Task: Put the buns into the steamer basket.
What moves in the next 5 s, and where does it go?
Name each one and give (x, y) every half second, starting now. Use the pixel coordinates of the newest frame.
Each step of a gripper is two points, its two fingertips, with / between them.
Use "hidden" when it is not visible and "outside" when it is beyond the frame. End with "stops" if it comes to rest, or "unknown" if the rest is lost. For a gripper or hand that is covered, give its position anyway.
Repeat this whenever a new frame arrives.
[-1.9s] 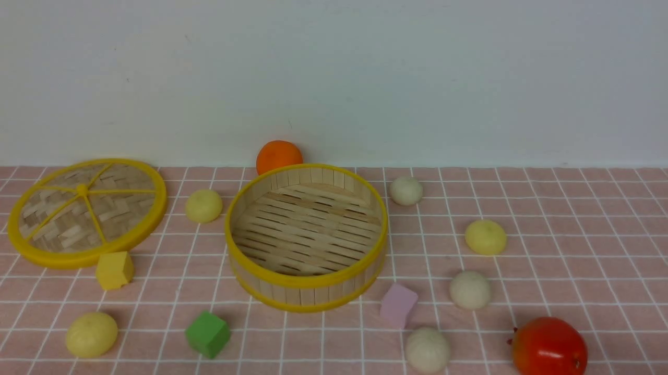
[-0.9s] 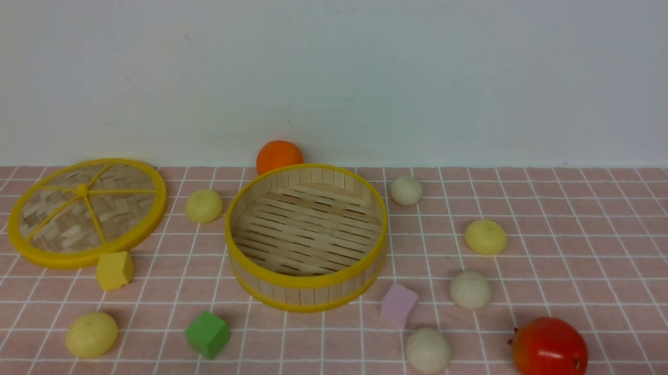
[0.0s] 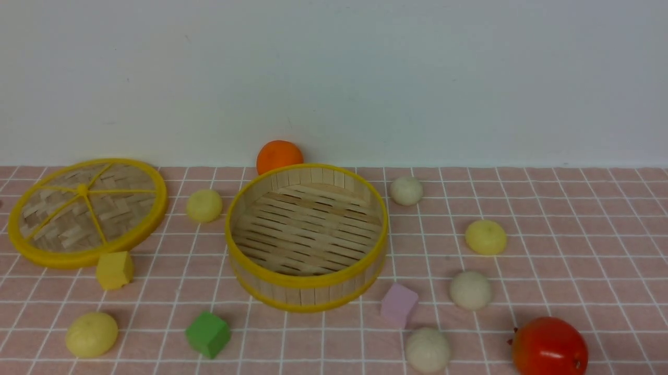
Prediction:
yellow bun: (92, 334) (92, 334) (92, 334) (92, 336) (92, 334) (200, 235) (266, 240) (272, 243) stops
yellow bun: (204, 205) (204, 205) (204, 205) (204, 205) (204, 205) (204, 205) hidden (204, 205) (204, 205) (204, 205) (230, 180)
robot's left gripper: outside (66, 267)/(88, 256) (59, 303)/(82, 293) (76, 320)/(98, 311) (89, 322)/(93, 320) (187, 204)/(188, 204) (267, 225)/(269, 224) (223, 183)/(246, 176) (190, 171)/(209, 165) (192, 195)/(210, 192) (202, 189)/(203, 189)

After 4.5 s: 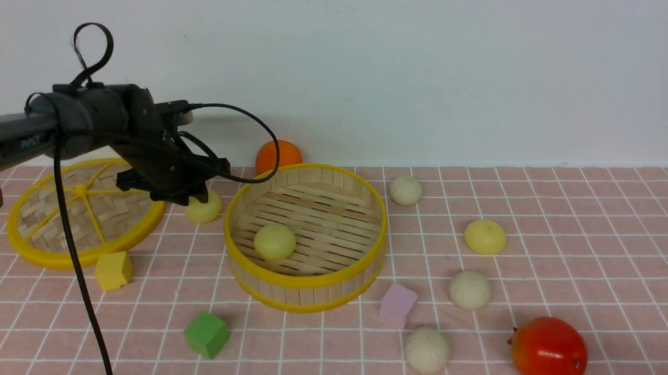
yellow bun: (204, 205) (230, 180) (257, 155) (262, 177) (266, 199) (268, 207) stops
robot's left gripper: (192, 195)/(210, 192) (202, 189)/(203, 189) (256, 139)/(256, 139) (272, 188)/(277, 187) (174, 44)/(205, 37) outside outside outside outside stops

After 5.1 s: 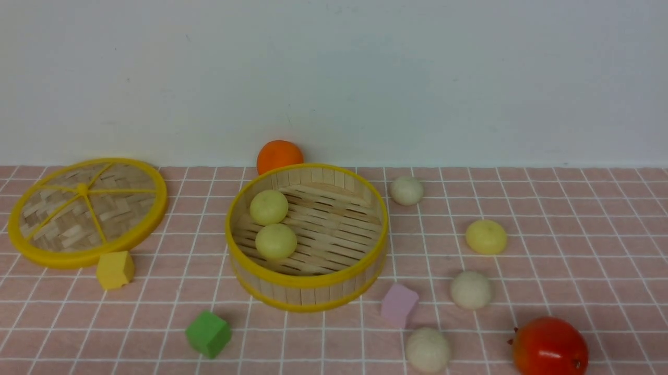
white bun: (427, 350) (427, 350) (427, 350) (427, 350) (427, 349) (429, 338) (347, 243) (323, 246) stops
robot's right gripper: outside outside (507, 243)/(526, 239) (430, 338)/(450, 334) (421, 340)/(441, 337) (433, 343)/(435, 342) (339, 197)/(341, 197) (320, 246)/(323, 246) (370, 209)/(404, 203) (469, 272)/(490, 273) (458, 275)/(477, 277)

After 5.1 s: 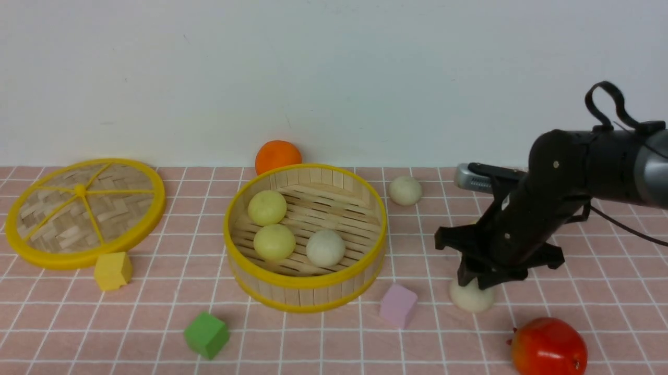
white bun: (326, 248) (326, 248) (326, 248) (326, 248) (320, 251) (303, 262) (294, 270) stops
white bun: (473, 292) (471, 282) (368, 194) (365, 231) (361, 226) (355, 220) (355, 226) (353, 236) stops
yellow bun: hidden hidden (485, 237) (485, 237) (485, 237) (485, 237) (485, 237) (485, 237) (485, 237) (484, 236) (362, 181)
robot's right gripper: (459, 281)/(478, 283) (467, 270)/(469, 270) (365, 188)/(366, 187) (360, 224)/(361, 224) (353, 224)/(355, 224) (354, 208)/(356, 208) (355, 225)/(359, 224) (416, 177)/(443, 175) (479, 222)/(499, 223) (485, 230)/(491, 231) (362, 150)/(363, 150)

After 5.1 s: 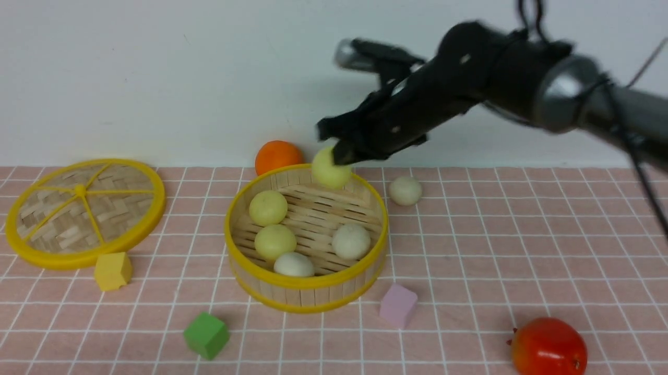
yellow bun: (332, 168) (308, 216) (308, 221) stops
white bun: (406, 191) (406, 191) (406, 191) (406, 191) (401, 192) (377, 196) (354, 200) (339, 204) stops
robot's right gripper: (337, 157)/(338, 157) (312, 213)/(315, 213) (357, 137)/(383, 135) (401, 167)/(417, 168) (400, 178)/(416, 179) (409, 164)/(411, 164) (336, 163)/(337, 163) (337, 192)/(346, 189) (435, 119)/(456, 117) (595, 230)/(595, 230) outside

